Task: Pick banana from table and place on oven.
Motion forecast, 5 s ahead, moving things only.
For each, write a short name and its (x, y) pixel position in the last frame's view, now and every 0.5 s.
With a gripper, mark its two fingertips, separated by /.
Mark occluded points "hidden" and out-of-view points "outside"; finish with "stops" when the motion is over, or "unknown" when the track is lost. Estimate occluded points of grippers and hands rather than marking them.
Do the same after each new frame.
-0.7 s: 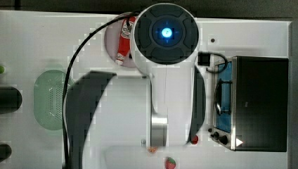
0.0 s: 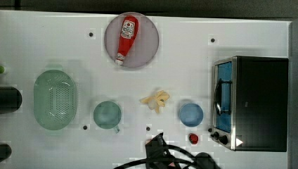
peeled yellow toy banana: (156, 100) (156, 100) (156, 100) (156, 100) (156, 100) hidden (155, 100) (157, 99) (167, 98) (206, 102) (241, 108)
robot gripper: (155, 157)/(169, 168) (156, 122)/(170, 137) (157, 90)/(171, 108) (154, 92)/(168, 108) (153, 91)/(166, 107) (153, 97)/(158, 104) (153, 97)/(158, 104) (155, 95)/(161, 103) (166, 94)/(174, 103) (206, 98)/(213, 107) (250, 103)/(256, 112)

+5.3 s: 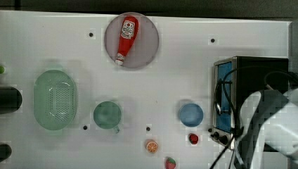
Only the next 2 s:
robot gripper: (262, 105)/(269, 113) (257, 101)/(264, 110) (232, 87)/(243, 100) (207, 72)/(223, 91) (194, 64)/(212, 86)

